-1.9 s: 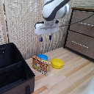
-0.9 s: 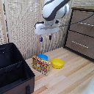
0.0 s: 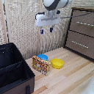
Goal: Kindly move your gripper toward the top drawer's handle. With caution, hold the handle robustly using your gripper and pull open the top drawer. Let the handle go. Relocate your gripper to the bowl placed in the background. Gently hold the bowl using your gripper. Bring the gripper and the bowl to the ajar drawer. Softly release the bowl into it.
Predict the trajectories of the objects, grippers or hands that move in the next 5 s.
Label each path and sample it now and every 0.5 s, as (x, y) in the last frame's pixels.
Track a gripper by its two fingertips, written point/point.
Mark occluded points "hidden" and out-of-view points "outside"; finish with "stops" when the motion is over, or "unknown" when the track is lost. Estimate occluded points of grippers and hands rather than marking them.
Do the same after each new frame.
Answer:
gripper: (51, 32)/(43, 33) (53, 31)/(46, 34) (55, 30)/(49, 35) (55, 30)/(49, 36) (56, 26)/(51, 32) (63, 19)/(57, 27) (66, 19)/(60, 27) (70, 22)/(65, 30) (78, 22)/(72, 31) (85, 23)/(79, 31) (88, 21)/(83, 29)

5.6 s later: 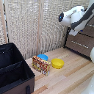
brown fabric drawer with metal handle: (83, 23) (82, 24) (81, 25) (80, 26) (79, 27) (78, 27) stops
gripper: (87, 24)/(83, 30) (86, 24)/(84, 26) (80, 26)/(79, 27) (73, 28)/(73, 30) (70, 29)/(69, 33) (64, 28)/(61, 36) (60, 32)/(56, 40) (60, 36)/(55, 44) (62, 37)/(56, 44) (61, 38)/(54, 43) (58, 38)/(51, 43)

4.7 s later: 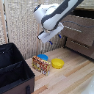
blue bowl: (43, 58) (43, 58) (43, 58) (43, 58) (43, 58) (43, 58) (43, 58) (43, 58) (43, 54) (42, 49) (42, 40)
gripper: (59, 38)/(52, 43) (57, 40)/(50, 44) (56, 47)/(48, 49) (53, 48)/(46, 49) (52, 53)/(45, 53) (51, 56)/(43, 57) (51, 58)/(44, 59) (49, 58)/(46, 59) (47, 55)/(47, 56) (47, 51)/(47, 51) (48, 41)/(48, 41)

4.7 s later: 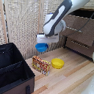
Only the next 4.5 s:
blue bowl: (42, 47) (43, 35) (44, 23) (47, 12) (53, 3) (59, 0) hidden (81, 3) (80, 7) hidden
gripper: (47, 47)/(47, 47) (48, 37)/(48, 37) (50, 25)/(50, 25) (52, 14)/(52, 13) (61, 3)/(60, 3) outside outside (88, 6)/(87, 6) (87, 9)/(87, 9) unknown

